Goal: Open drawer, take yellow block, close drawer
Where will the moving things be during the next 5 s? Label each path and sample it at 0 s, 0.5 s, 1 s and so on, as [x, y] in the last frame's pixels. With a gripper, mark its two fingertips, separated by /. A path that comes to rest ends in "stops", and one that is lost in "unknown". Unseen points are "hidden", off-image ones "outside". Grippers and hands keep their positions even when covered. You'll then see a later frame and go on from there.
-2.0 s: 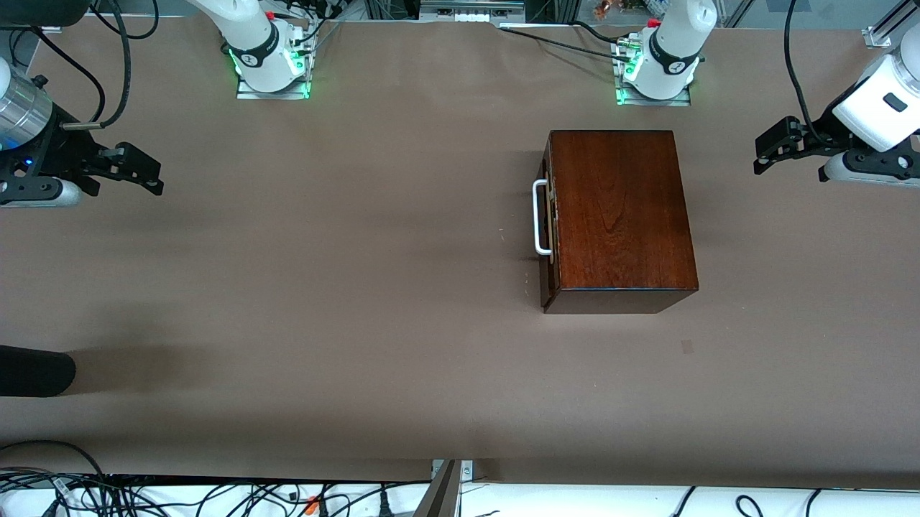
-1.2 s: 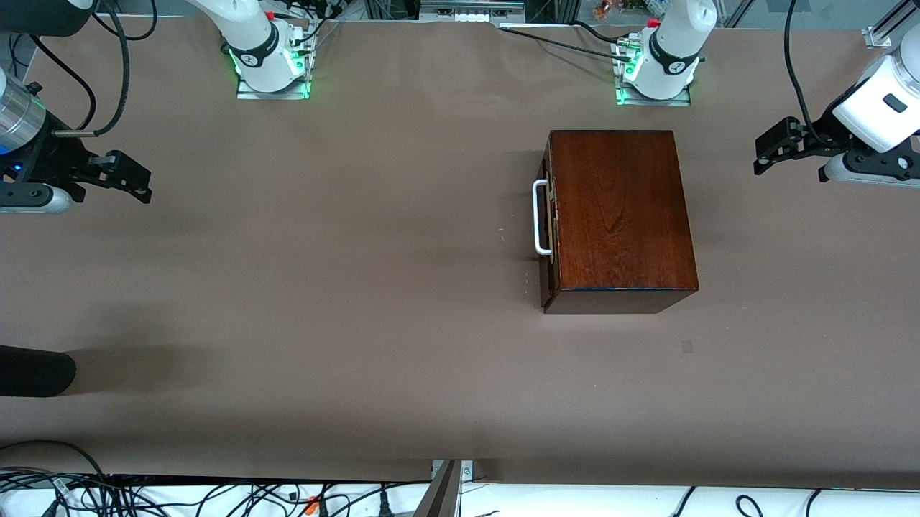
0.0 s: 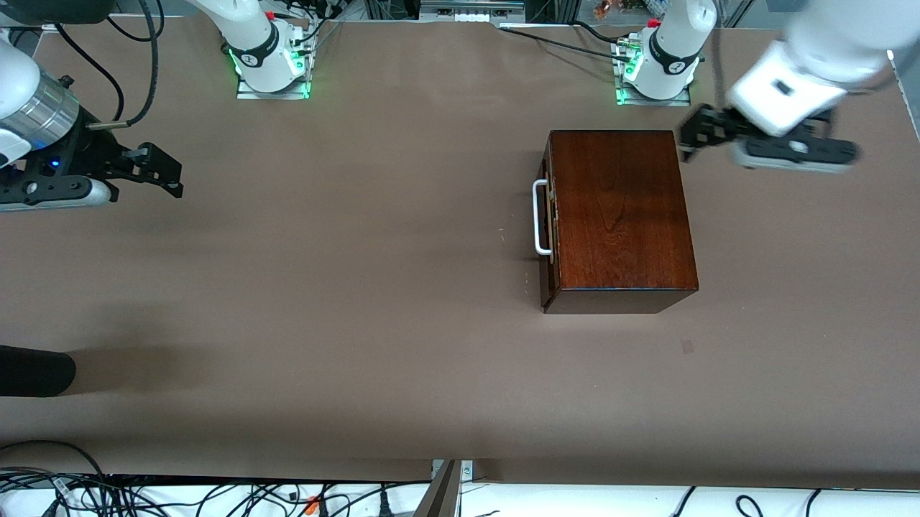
robot's left gripper: [680, 156]/[740, 161] [556, 121]/[612, 123] [490, 140]/[540, 136] [476, 179]/[522, 176] [492, 189]/[534, 190] [501, 196]/[541, 197] [502, 206]/[542, 207] [500, 209]/[539, 209] [500, 211]/[538, 212] [496, 213]/[535, 213] [485, 213]/[524, 212]

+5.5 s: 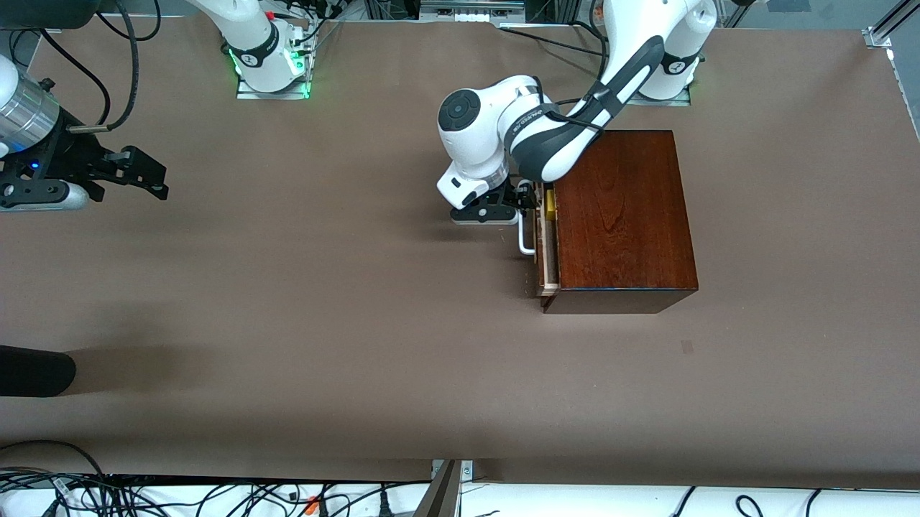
wooden drawer with white handle: [591, 218] [579, 218] [570, 218] [566, 218] [557, 218] [549, 218] [534, 218] stops
yellow block: [556, 204] [545, 204] [537, 204] [533, 204] [524, 204] [516, 204] [501, 204] [493, 204] stops
robot's left gripper: [482, 212]/[521, 212] [469, 212]/[508, 212] [461, 211]/[500, 211] [457, 211]/[496, 211] [447, 209]/[486, 210] [438, 204]/[477, 204] [424, 201]/[462, 202] [417, 201]/[457, 202] [455, 194]/[501, 195] [567, 185]/[621, 188] [675, 177]/[732, 183]
robot's right gripper: [104, 196]/[163, 195] [102, 196]/[161, 195] [102, 196]/[161, 195] [103, 196]/[161, 196] [101, 197]/[160, 196] [101, 197]/[160, 196] [102, 197]/[160, 196] [102, 197]/[160, 196] [102, 197]/[160, 197] [112, 200]/[170, 199] [173, 190]/[231, 181]

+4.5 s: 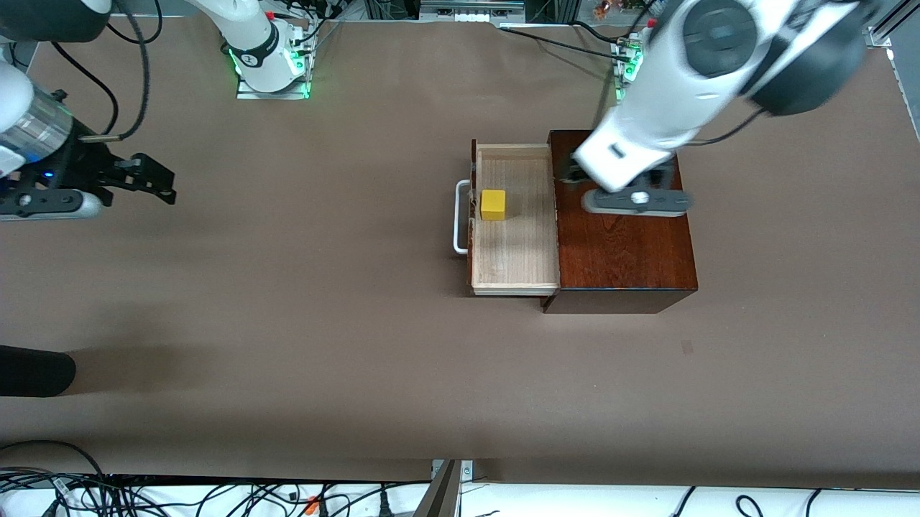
robot's left gripper: [570, 184]/[624, 187] [677, 177]/[734, 183] [735, 172]/[792, 179] [747, 176]/[806, 185] stops
robot's right gripper: [113, 201]/[171, 199] [175, 190]/[232, 180] [268, 173]/[320, 152] [387, 184]/[415, 145] [451, 202]/[461, 163] [472, 208]/[477, 169] [495, 212]/[496, 175] [494, 215]/[493, 179] [492, 217]/[492, 181] [493, 215]/[492, 189] [496, 214]/[496, 193]

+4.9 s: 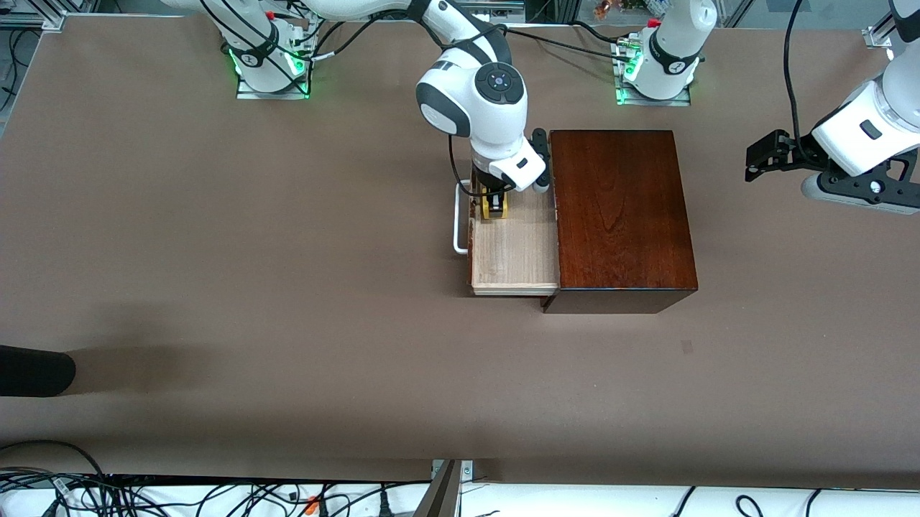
yellow block: [493, 204] [490, 200] [430, 215] [304, 233] [225, 233] [220, 239] [241, 250] [245, 260] stops
robot's left gripper: [749, 176]/[809, 187] [749, 176]/[809, 187] [747, 176]/[807, 188] [713, 172]/[771, 188] [635, 163]/[687, 188] [535, 139]/[568, 182] [457, 149]/[467, 194] [455, 170]/[447, 209] [458, 183]/[450, 221] [465, 192]/[458, 228] [478, 196]/[472, 233]
robot's right gripper: [495, 214]/[494, 193] [490, 209]/[493, 186] [418, 225]/[431, 200] [289, 241]/[313, 217] [182, 241]/[211, 224] [208, 243]/[235, 235] [228, 251]/[251, 247] [231, 261]/[252, 259] [236, 267]/[257, 265] [233, 268]/[256, 266] [198, 282]/[237, 279]

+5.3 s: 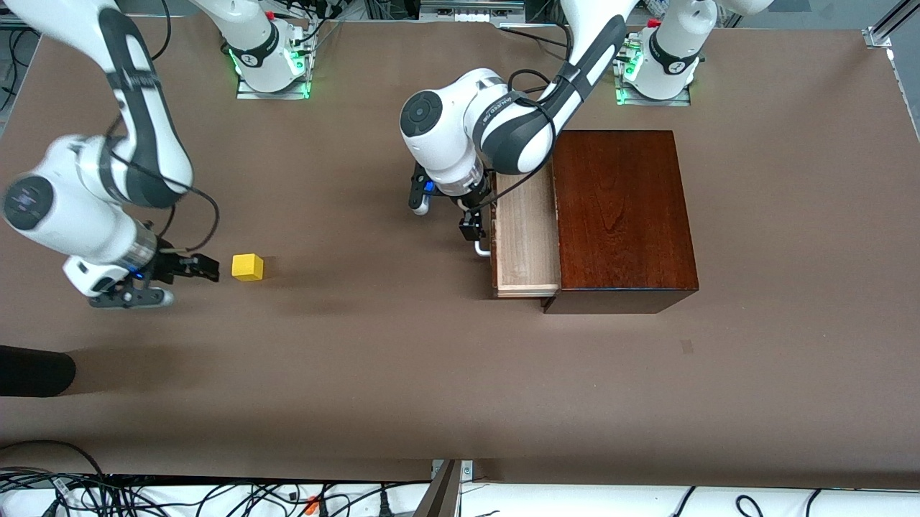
wooden drawer with white handle: [549, 218] [569, 218] [589, 218] [603, 218] stops
robot's left gripper: [487, 197]/[482, 235] [508, 202]/[506, 241] [529, 206]/[528, 246] [545, 206]/[546, 246] [547, 207]/[549, 247] [497, 200]/[517, 235] [539, 199]/[586, 225] [673, 199]/[733, 214] [736, 172]/[796, 181] [745, 167]/[803, 176] [745, 165]/[803, 174]
robot's right gripper: [172, 278]/[214, 276] [138, 237]/[186, 233] [85, 199]/[142, 192] [84, 196]/[144, 189] [67, 194]/[131, 188] [77, 186]/[138, 179] stops

